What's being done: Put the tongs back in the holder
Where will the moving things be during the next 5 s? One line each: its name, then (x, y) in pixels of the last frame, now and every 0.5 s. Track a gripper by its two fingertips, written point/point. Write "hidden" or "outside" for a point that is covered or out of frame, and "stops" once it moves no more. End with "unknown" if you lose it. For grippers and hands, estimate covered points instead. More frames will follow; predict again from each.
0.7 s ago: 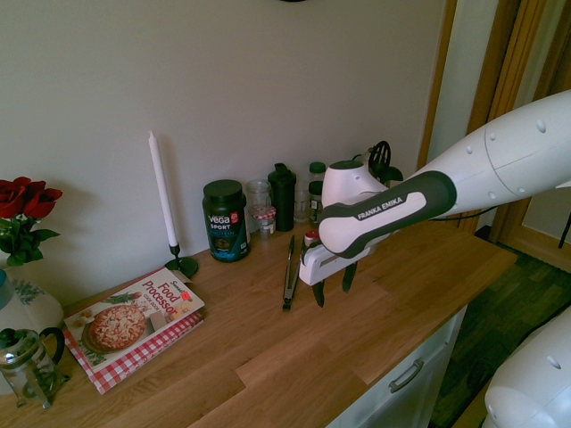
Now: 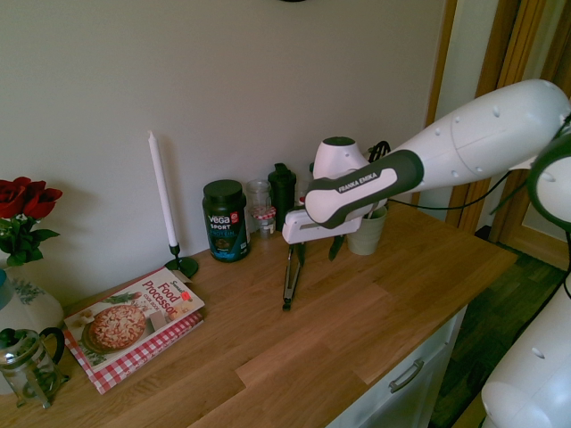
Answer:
metal tongs with black tips: (292, 272) (292, 272) (292, 272) (292, 272) (292, 272) (287, 269) (280, 257) (294, 218) (309, 181) (361, 147) (372, 158)
robot gripper: (302, 266)/(331, 260) (288, 263)/(320, 260) (275, 261)/(308, 260) (268, 260)/(300, 260) (275, 263)/(299, 261) (279, 260)/(291, 259) (274, 245)/(284, 244) (285, 199)/(295, 196) (299, 156)/(309, 152) (353, 129)/(363, 127) (364, 142)/(374, 140)

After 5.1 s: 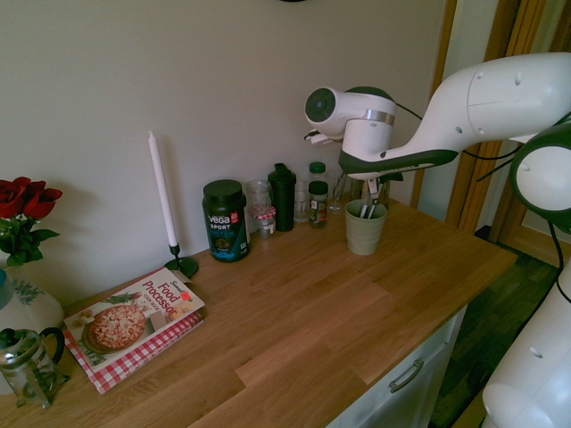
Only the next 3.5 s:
metal tongs with black tips: (371, 164) (367, 180) (363, 196) (364, 203) (365, 207) (367, 208) (368, 209) hidden
robot gripper: (364, 148)/(374, 146) (359, 164)/(369, 162) (356, 181)/(366, 179) (354, 190)/(371, 186) (351, 195)/(376, 189) (345, 193)/(376, 187) (334, 209)/(368, 200) (317, 246)/(349, 232)

